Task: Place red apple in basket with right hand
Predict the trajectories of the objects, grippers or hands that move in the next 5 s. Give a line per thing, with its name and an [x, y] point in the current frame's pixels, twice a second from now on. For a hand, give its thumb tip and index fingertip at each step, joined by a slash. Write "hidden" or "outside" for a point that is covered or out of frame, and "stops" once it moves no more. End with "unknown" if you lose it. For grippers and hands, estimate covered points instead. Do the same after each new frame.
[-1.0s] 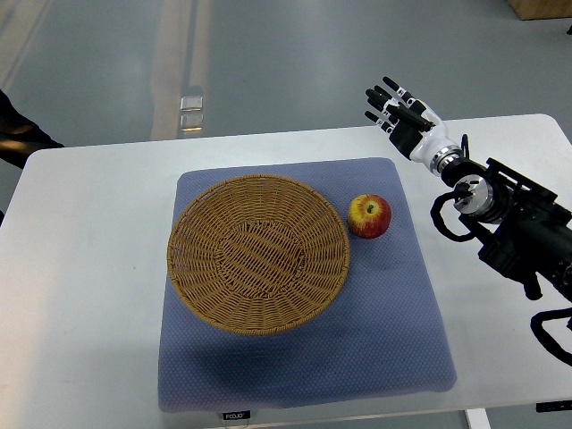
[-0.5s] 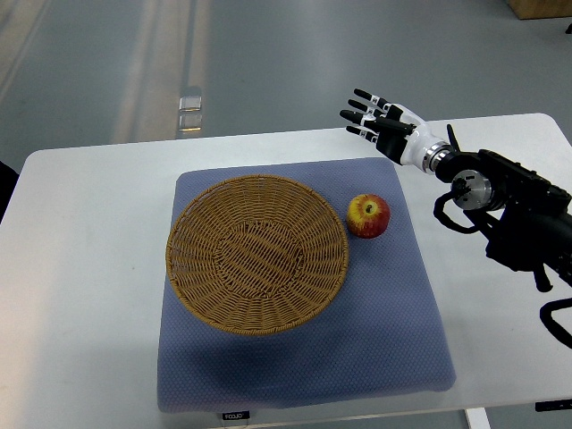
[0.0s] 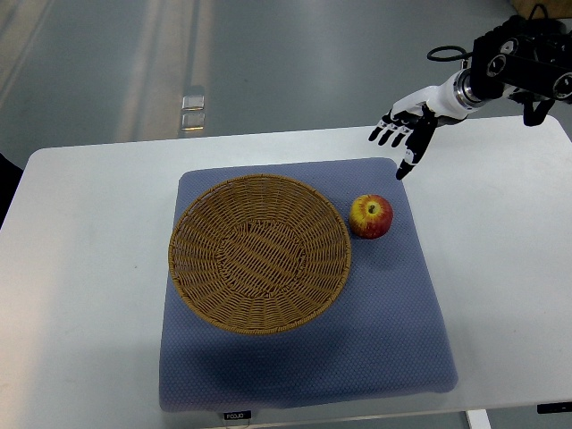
red apple: [369, 216] [369, 216] [369, 216] [369, 216] [369, 216] [368, 216] [384, 196] [359, 158] [268, 187] [258, 204] [267, 233]
black and white five-fingered robot hand: [399, 177]/[370, 139] [416, 190]/[389, 149] [401, 215]/[375, 174] [393, 227]/[366, 186] [387, 238]/[361, 196] [385, 236]/[361, 200] [400, 215]/[378, 181] [379, 176]/[349, 140] [293, 203]/[254, 170] [281, 220]/[244, 187] [289, 249]/[255, 217]

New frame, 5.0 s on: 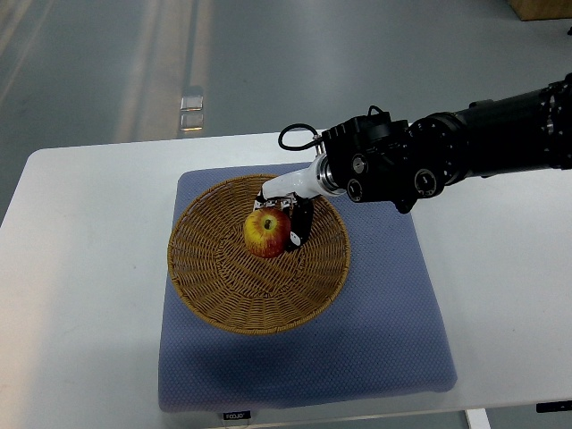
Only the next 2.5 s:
red apple: [267, 232] [261, 244] [258, 247] stops
black and white five-fingered robot hand: [289, 248]/[255, 216] [280, 262]/[248, 228] [278, 260]/[239, 222] [266, 234]/[226, 191] [276, 135]/[255, 92] [366, 63]/[378, 52]

